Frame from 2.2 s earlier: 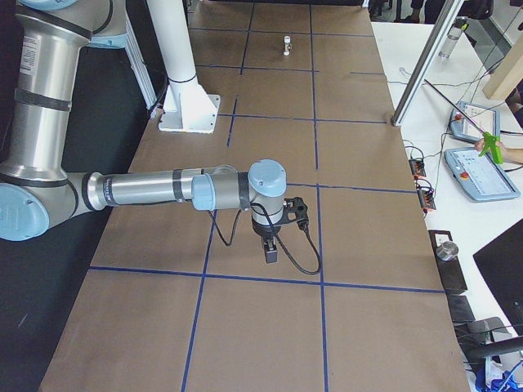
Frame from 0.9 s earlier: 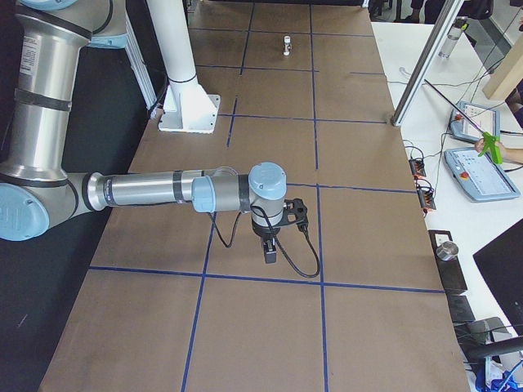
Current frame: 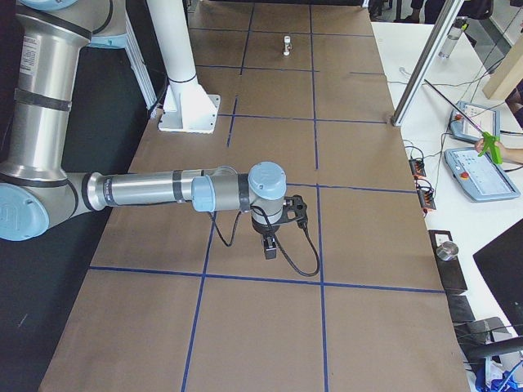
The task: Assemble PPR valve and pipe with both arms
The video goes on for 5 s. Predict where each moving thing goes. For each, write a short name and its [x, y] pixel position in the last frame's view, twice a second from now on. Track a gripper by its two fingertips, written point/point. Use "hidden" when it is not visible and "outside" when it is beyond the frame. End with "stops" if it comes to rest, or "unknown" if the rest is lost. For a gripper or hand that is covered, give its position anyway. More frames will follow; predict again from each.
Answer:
white PPR valve: [287, 46] [287, 46] [287, 46] [287, 46] [287, 46] [287, 46] [288, 49] [291, 54] [289, 69] [283, 95] [282, 107]
robot's left gripper: outside/[278, 2] [282, 5]/[280, 12] [284, 26]/[283, 32] [286, 34]/[284, 42] [288, 38]/[286, 45] [287, 42]/[287, 46] [288, 41]/[287, 44] [292, 46]/[292, 49] [285, 70]/[285, 73] [284, 91]/[284, 95] [283, 103]/[282, 107]

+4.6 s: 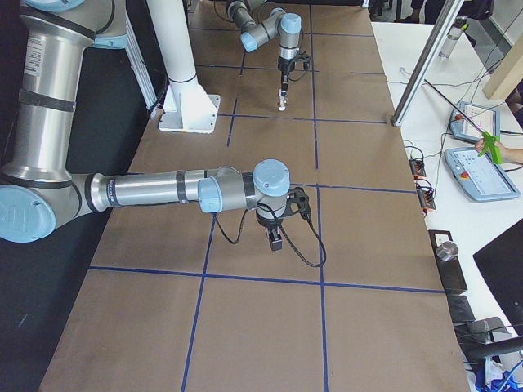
robot's left gripper: [283, 95]/[283, 98] [283, 103]/[283, 108] [282, 105]/[282, 109] [282, 105]/[282, 109] [282, 104]/[282, 109] [282, 102]/[282, 110] [282, 94]/[281, 105] [281, 86]/[280, 95] stops
robot's right gripper: [266, 219]/[274, 245] [266, 220]/[273, 245] [266, 219]/[273, 245] [266, 219]/[273, 245] [266, 219]/[273, 245] [266, 219]/[273, 245] [268, 214]/[271, 239] [269, 207]/[270, 229] [267, 209]/[271, 230] [271, 209]/[275, 229] [272, 212]/[276, 227]

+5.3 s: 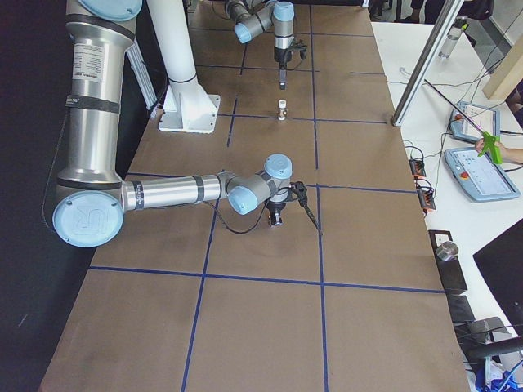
small metal pipe fitting: [275, 221] [278, 178] [281, 134] [284, 101] stops
robot's left gripper: [282, 83]/[281, 92] [284, 81]/[284, 89] [282, 73]/[282, 80] stops
robot's right gripper: [273, 216]/[274, 224] [278, 192]/[278, 198] [286, 129]/[286, 134] [287, 93]/[285, 97] [288, 90]/[286, 94] [285, 92]/[283, 96] [285, 93]/[282, 97] [285, 94]/[283, 98] [286, 95]/[283, 99] stops

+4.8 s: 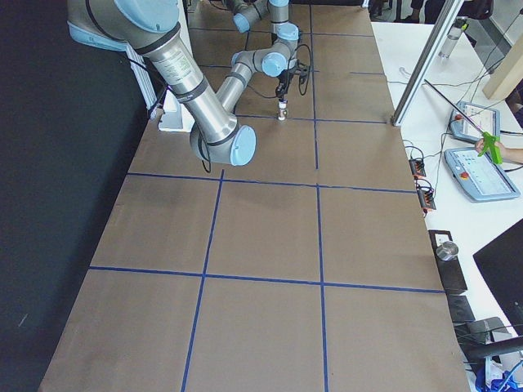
robot's left gripper: [281, 71]/[280, 78] [281, 70]/[281, 77] [279, 62]/[278, 69] [281, 50]/[278, 58] [288, 29]/[283, 37] [292, 6]/[286, 12] outside/[279, 1] outside outside outside outside
robot's right gripper: [285, 94]/[281, 101] [288, 88]/[281, 101] [284, 101]/[277, 117] [283, 143]/[280, 161] [290, 200]/[294, 223] [291, 230]/[299, 256] [287, 246]/[295, 273] [288, 249]/[296, 276] [292, 244]/[299, 271] [293, 242]/[299, 269] [295, 237]/[303, 264]

